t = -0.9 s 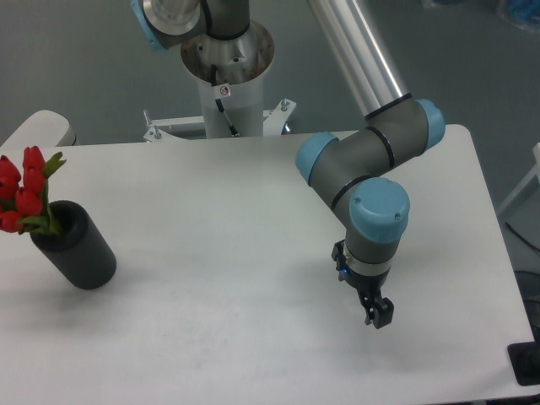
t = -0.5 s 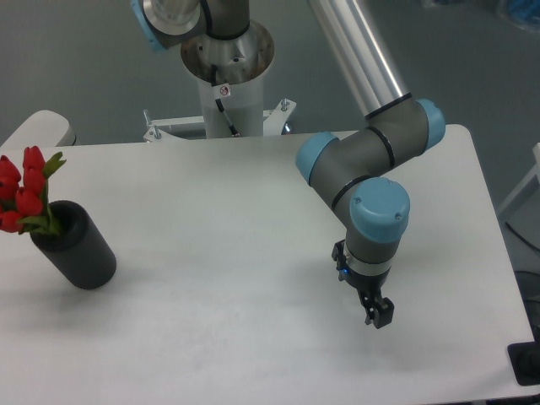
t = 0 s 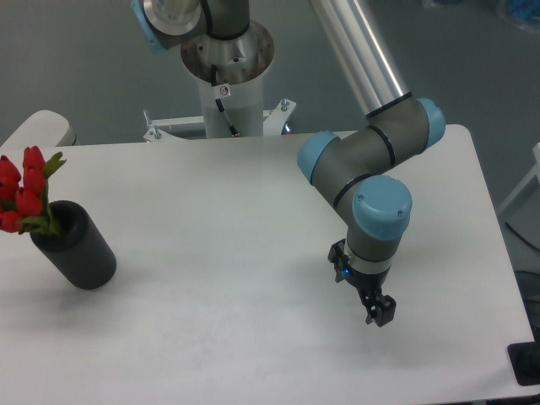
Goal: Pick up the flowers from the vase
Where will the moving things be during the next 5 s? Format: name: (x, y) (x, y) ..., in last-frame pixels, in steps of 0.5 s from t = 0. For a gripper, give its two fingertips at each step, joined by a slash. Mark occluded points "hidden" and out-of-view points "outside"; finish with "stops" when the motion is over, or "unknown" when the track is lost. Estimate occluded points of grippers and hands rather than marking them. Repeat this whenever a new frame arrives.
red tulip bouquet: (30, 201) (30, 201) (30, 201) (30, 201) (30, 201) (30, 201) (30, 200) (29, 198) (29, 197) (28, 191) (28, 181)
gripper: (369, 317)/(340, 279) (368, 317)/(339, 280) (319, 313)/(292, 275) (222, 268)/(199, 228) (131, 237)/(115, 194) (77, 222)/(67, 177) (53, 238)/(46, 190) (39, 234)/(32, 184) (24, 217)/(23, 206) (18, 213)/(17, 206) (14, 198)/(12, 189)

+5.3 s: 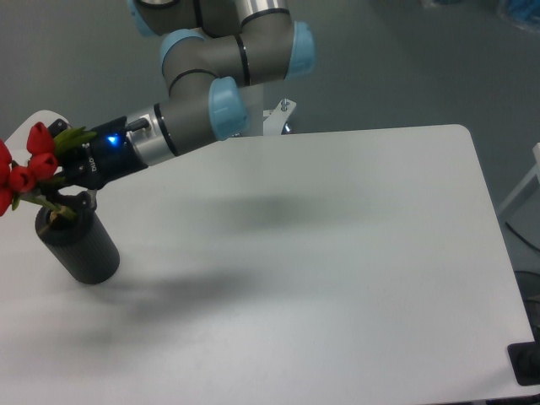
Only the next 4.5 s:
red tulip bouquet: (30, 174) (49, 195) (68, 215) (88, 236) (172, 283) (242, 292) (289, 290) (328, 302) (355, 312) (358, 315)
gripper: (17, 193)/(14, 184) (22, 182)/(18, 172) (40, 191)/(35, 181) (114, 254)/(108, 245) (197, 291)/(191, 284) (265, 295)/(259, 290) (300, 276)/(298, 274) (347, 294)/(347, 293) (363, 310)/(363, 310) (365, 310)/(365, 310)

